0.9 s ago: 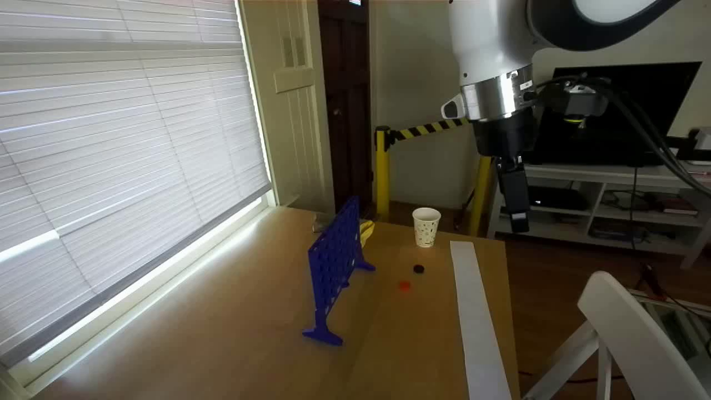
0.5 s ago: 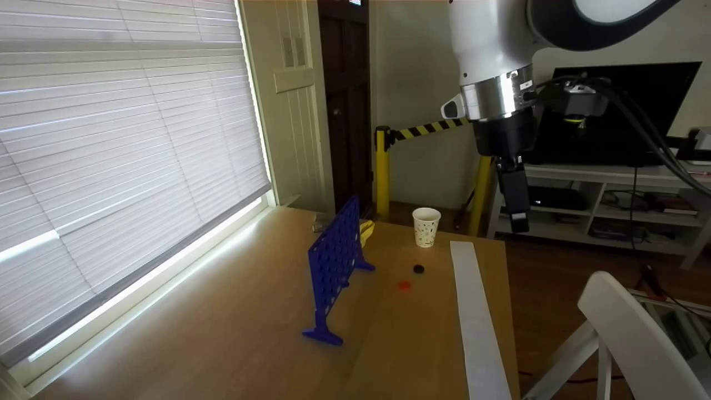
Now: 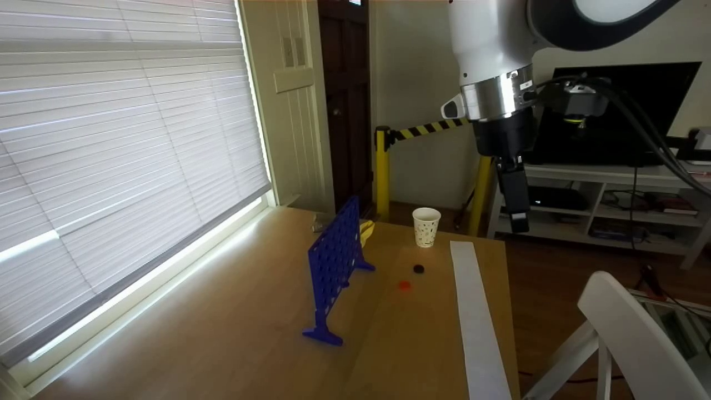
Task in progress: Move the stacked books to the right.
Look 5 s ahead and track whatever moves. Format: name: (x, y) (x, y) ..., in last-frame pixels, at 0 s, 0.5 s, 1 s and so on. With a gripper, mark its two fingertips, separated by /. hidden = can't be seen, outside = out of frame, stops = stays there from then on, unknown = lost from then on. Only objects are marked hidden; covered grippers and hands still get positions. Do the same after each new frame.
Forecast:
gripper: (515, 204)/(520, 230) (504, 235)/(516, 265) (473, 337)/(485, 392) (450, 392)/outside outside outside outside outside outside outside outside

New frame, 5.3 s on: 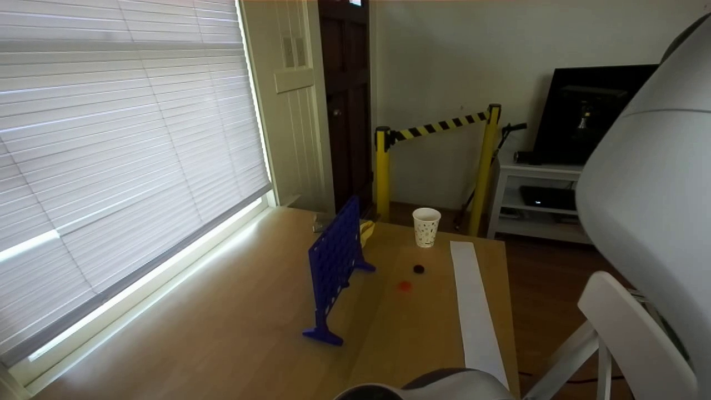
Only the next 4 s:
gripper: outside outside outside outside outside outside outside (427, 301)/(423, 331) (465, 231)/(461, 277)

